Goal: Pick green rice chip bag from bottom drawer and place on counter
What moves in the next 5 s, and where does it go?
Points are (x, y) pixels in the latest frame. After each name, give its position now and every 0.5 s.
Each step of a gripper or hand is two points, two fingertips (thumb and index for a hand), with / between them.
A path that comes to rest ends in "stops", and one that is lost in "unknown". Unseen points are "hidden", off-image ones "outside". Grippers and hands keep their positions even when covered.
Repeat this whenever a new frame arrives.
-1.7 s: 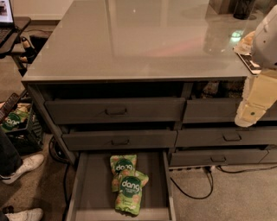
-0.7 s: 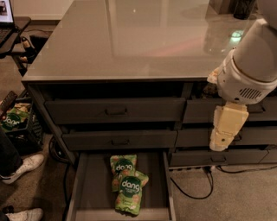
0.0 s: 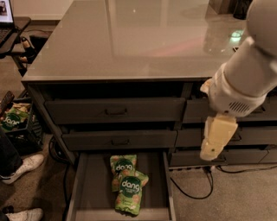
robot gripper: (207, 159)/(201, 89) (180, 174)/(181, 113) (167, 183)/(171, 128) (162, 190)/(167, 138) (152, 192)/(159, 145) (142, 192)/(149, 150) (131, 192)/(138, 155) (130, 191)/(139, 157) (133, 192)/(141, 162) (135, 191)/(143, 166) (132, 187)/(141, 166)

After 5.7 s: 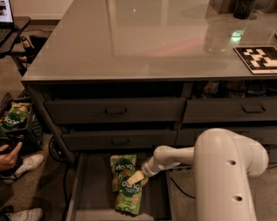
green rice chip bag: (131, 192) (131, 192) (131, 192) (131, 192) (130, 192) (130, 192) (130, 191) (129, 191) (133, 189) (135, 185) (133, 180)
robot gripper: (129, 183)/(139, 166) (129, 183)/(138, 167) (128, 184)/(136, 168) (128, 185)/(135, 169) (128, 185)/(135, 170) (129, 186)/(134, 172) (129, 186)/(133, 175) (129, 185)/(132, 179) (132, 183)/(134, 178) (134, 180)/(136, 175) (132, 175)/(134, 171)
human hand: (7, 146)/(21, 143) (9, 149)/(22, 146) (10, 152)/(24, 149) (11, 154)/(25, 151) outside outside outside outside outside outside outside

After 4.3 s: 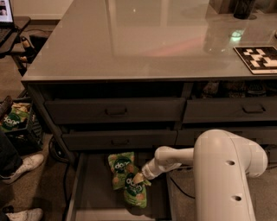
green rice chip bag: (136, 187) (134, 181) (131, 176) (130, 172) (130, 169) (131, 163) (130, 154) (129, 148) (127, 136) (123, 119) (121, 109)
robot gripper: (135, 181)/(136, 177) (132, 177)/(134, 172) (130, 172)/(132, 168) (129, 169)/(131, 164) (129, 166)/(131, 162) (128, 161)/(130, 156) (125, 153)/(127, 149) (124, 148)/(126, 144) (121, 136)/(124, 132) (118, 120)/(121, 116) (116, 110)/(119, 106)

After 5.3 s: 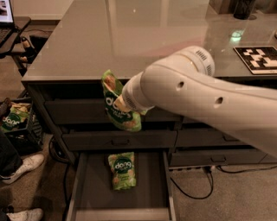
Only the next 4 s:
green rice chip bag: (121, 103) (120, 76) (116, 53) (110, 36) (99, 31) (90, 32) (85, 33) (82, 33) (82, 32)
robot gripper: (115, 104)/(118, 101) (114, 77)/(117, 73) (110, 54)/(114, 49) (105, 37)/(109, 32) (95, 32)/(98, 26) (87, 31)/(90, 25) (80, 30)/(84, 24) (77, 30)/(80, 23) (77, 29)/(80, 18)
human hand: outside outside outside outside outside outside (3, 57)/(9, 58) (7, 56)/(15, 58) outside

